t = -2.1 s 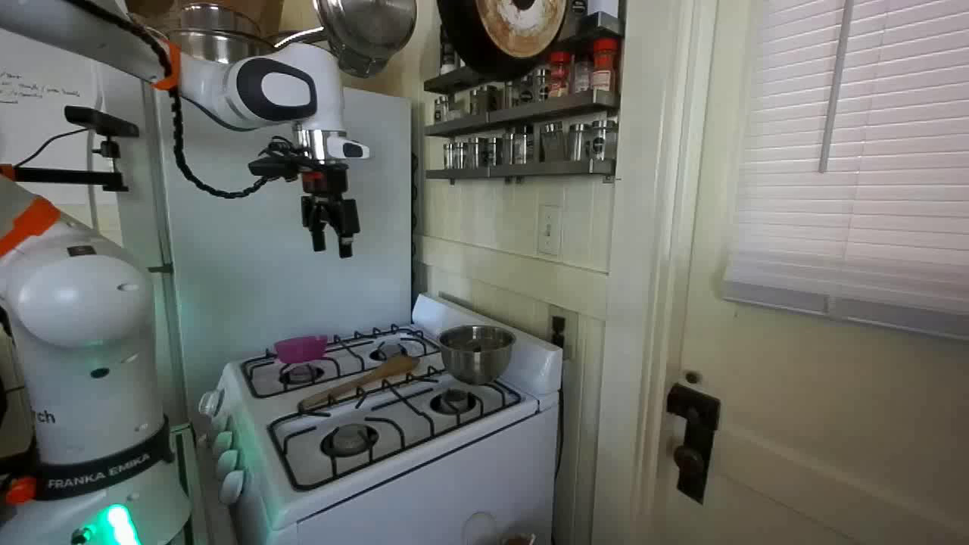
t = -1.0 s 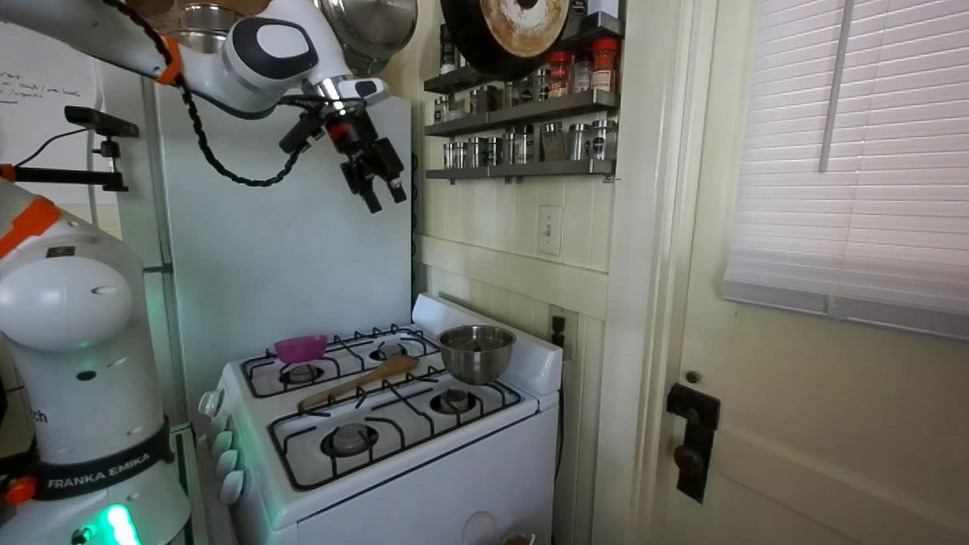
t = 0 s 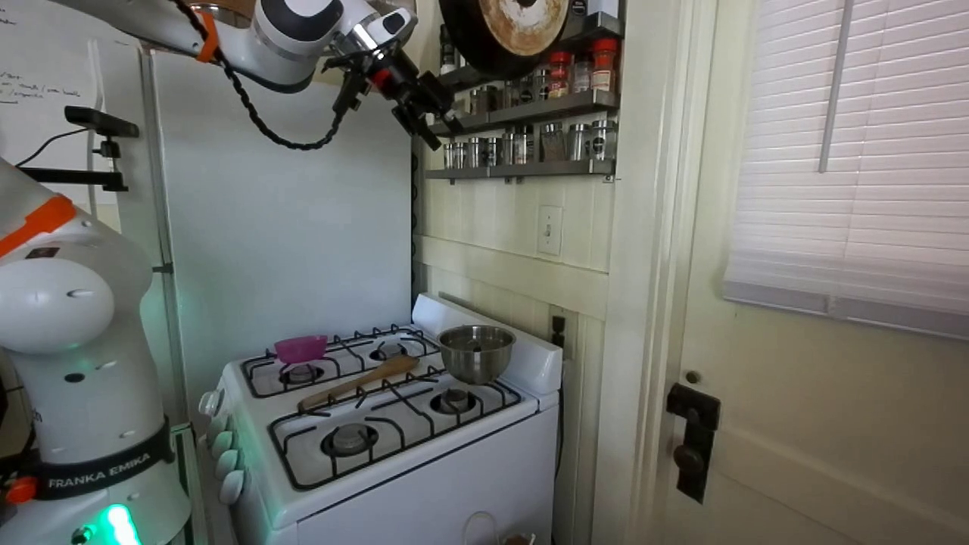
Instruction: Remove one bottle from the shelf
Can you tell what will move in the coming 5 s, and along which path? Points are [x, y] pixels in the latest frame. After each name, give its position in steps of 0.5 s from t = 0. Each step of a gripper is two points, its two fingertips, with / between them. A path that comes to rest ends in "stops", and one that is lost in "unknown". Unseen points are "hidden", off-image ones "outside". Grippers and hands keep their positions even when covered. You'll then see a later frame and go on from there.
gripper: [460, 133]/[440, 148] [484, 118]/[471, 141] [498, 118]/[485, 141] [504, 115]/[489, 134] [508, 129]/[489, 140] [523, 148]/[505, 156] [534, 120]/[515, 132] [546, 122]/[527, 134] [554, 123]/[533, 134] [559, 127]/[539, 137] [562, 132]/[550, 137]

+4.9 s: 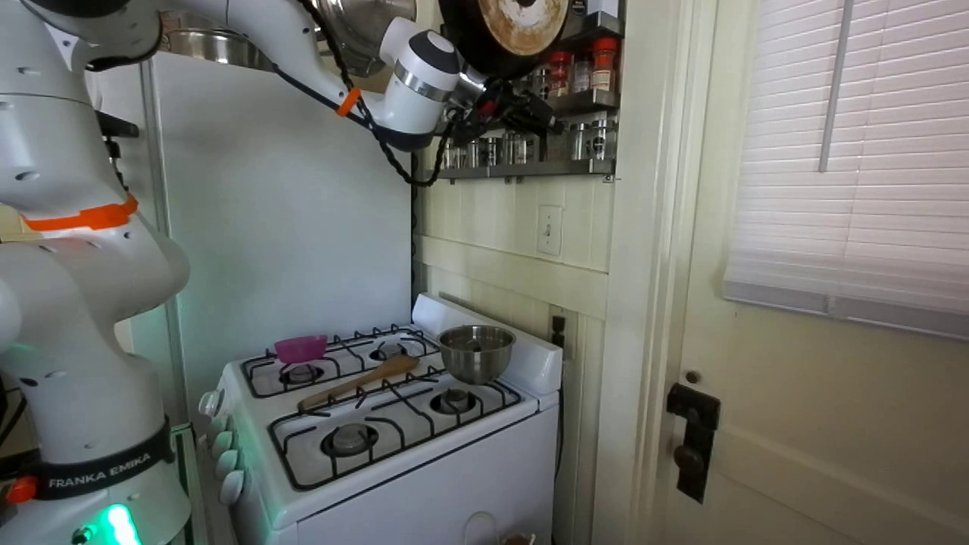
glass spice jar: [559, 147] [560, 147] [552, 147] [552, 146] [552, 146] [552, 145] [548, 143] [545, 141] [539, 140] [531, 144] [518, 149]
gripper: [561, 131]/[548, 137] [563, 132]/[551, 137] [554, 131]/[542, 139] [557, 131]/[537, 144] [561, 130]/[539, 143] [567, 130]/[548, 141] [561, 135]/[549, 142] [555, 130]/[544, 138] [545, 127]/[535, 135] [536, 126]/[528, 136] [523, 135]/[516, 145]

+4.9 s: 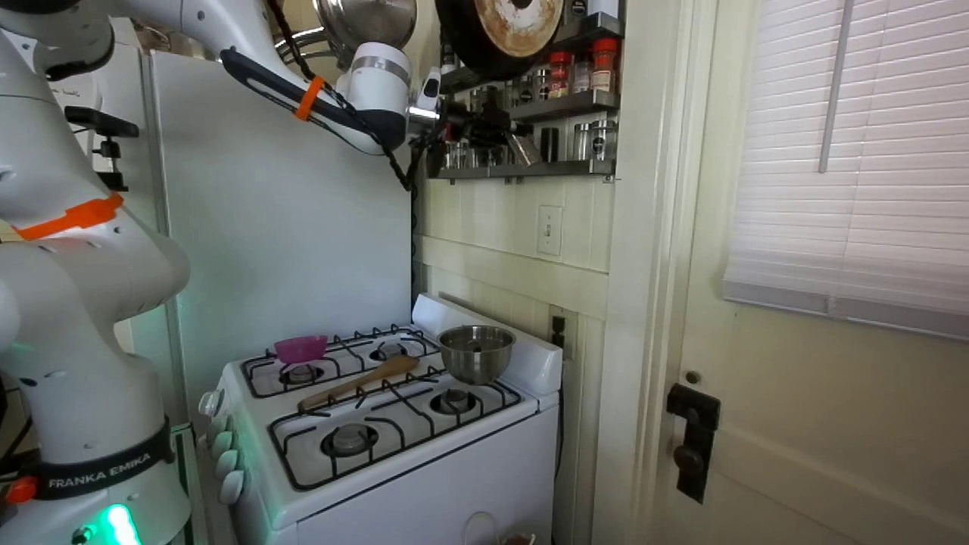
glass spice jar: [521, 145] [502, 174] [484, 234] [466, 284] [470, 247] [467, 243] [454, 250] [435, 266] [429, 275] [434, 280] [439, 296]
gripper: [525, 133]/[519, 143] [505, 158]/[497, 165] [492, 225]/[480, 225] [476, 278]/[462, 280] [480, 237]/[466, 242] [481, 230]/[466, 236] [463, 246]/[449, 248] [447, 256]/[436, 256] [439, 274]/[428, 273] [446, 275]/[436, 273] [447, 288]/[438, 284]

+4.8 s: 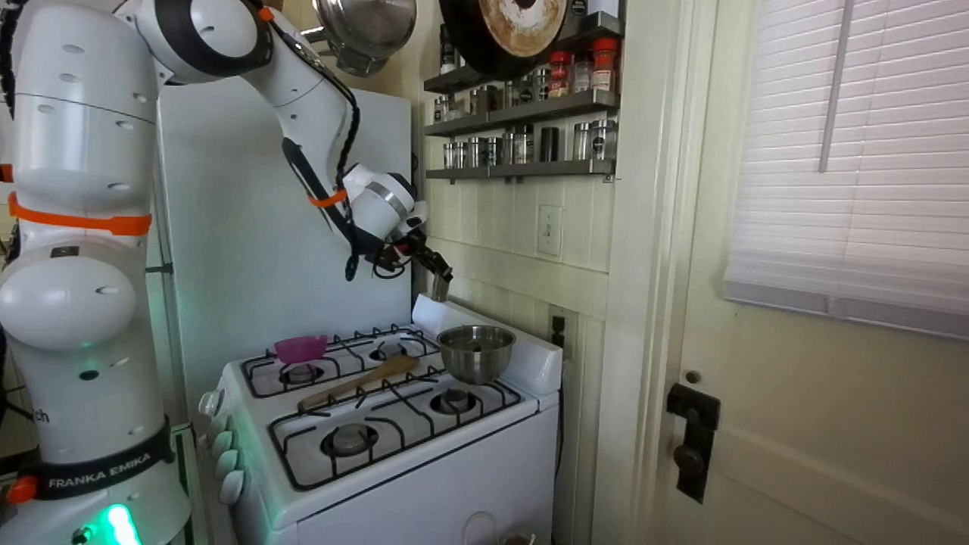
glass spice jar: [439, 283] [439, 314] [438, 336] stops
gripper: [450, 279]/[441, 276] [447, 309]/[440, 305] [447, 334]/[440, 330] [450, 337]/[443, 333] [453, 334]/[447, 332] [455, 333]/[448, 331] [455, 332]/[449, 330] [454, 331]/[448, 329] [454, 332]/[443, 328] [452, 334]/[440, 330] [444, 333]/[434, 329]

